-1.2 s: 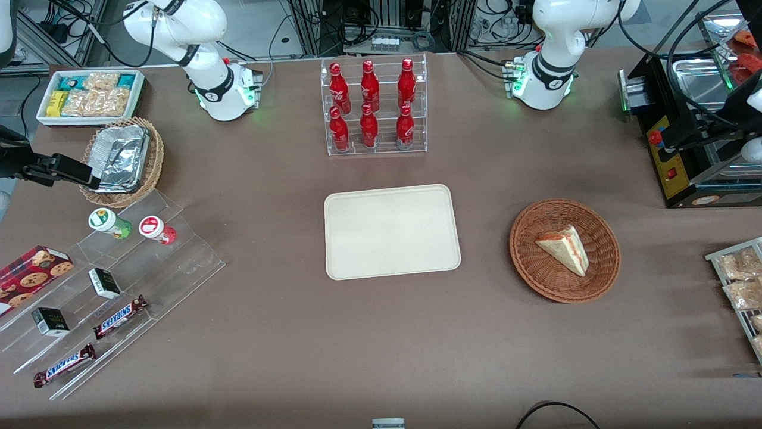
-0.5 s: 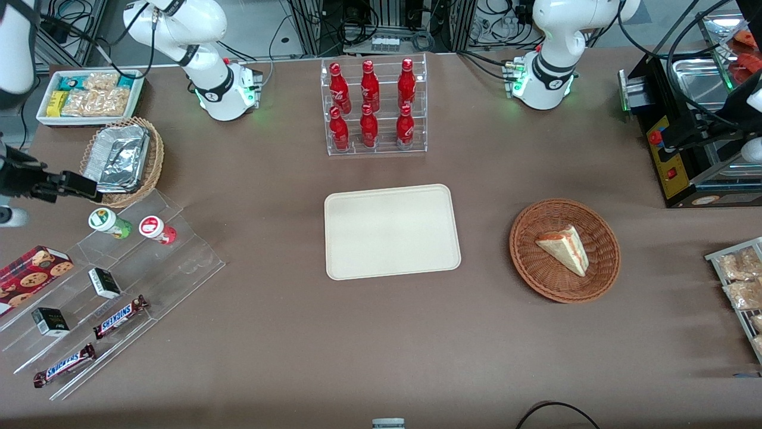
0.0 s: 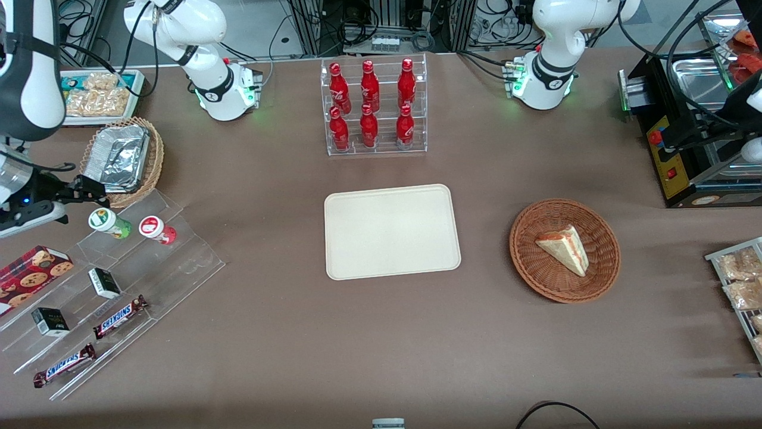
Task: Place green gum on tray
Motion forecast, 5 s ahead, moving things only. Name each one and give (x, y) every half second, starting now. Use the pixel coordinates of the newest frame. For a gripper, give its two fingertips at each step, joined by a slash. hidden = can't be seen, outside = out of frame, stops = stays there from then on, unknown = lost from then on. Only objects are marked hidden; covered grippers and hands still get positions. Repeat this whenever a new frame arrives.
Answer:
green gum bottle with white lid: (109, 223) (109, 223) (109, 223) (109, 223) (108, 223) (105, 221) (131, 211) (177, 203) hidden hidden hidden
gripper: (69, 220)/(107, 205) (81, 223)/(114, 202) (85, 228)/(118, 207) (87, 232)/(120, 211) (97, 230)/(119, 217) (88, 230)/(108, 215) (111, 217)/(134, 202) (218, 205)/(243, 196) (323, 219)/(346, 216) (374, 219)/(395, 217) (382, 223)/(401, 220)

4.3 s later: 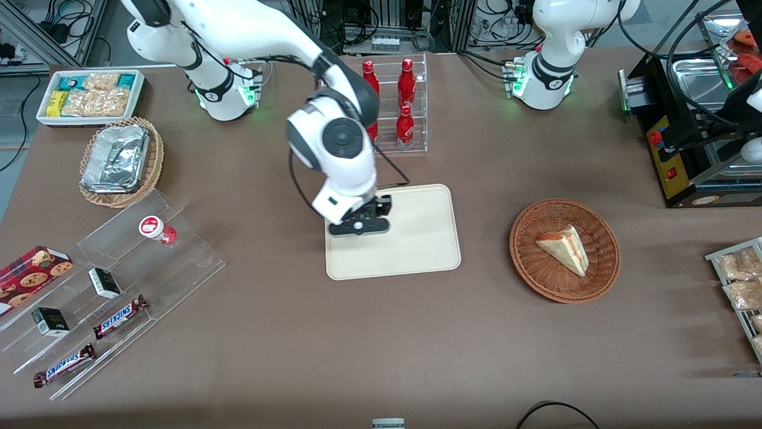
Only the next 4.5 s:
gripper: (355, 221)/(376, 219) (383, 219)/(403, 216) (382, 226)/(401, 224) (376, 228)/(405, 224) (366, 226)/(398, 222) (308, 207)/(346, 205) (210, 181)/(252, 177) (131, 166)/(173, 167) (73, 162)/(116, 162) (60, 161)/(102, 162)

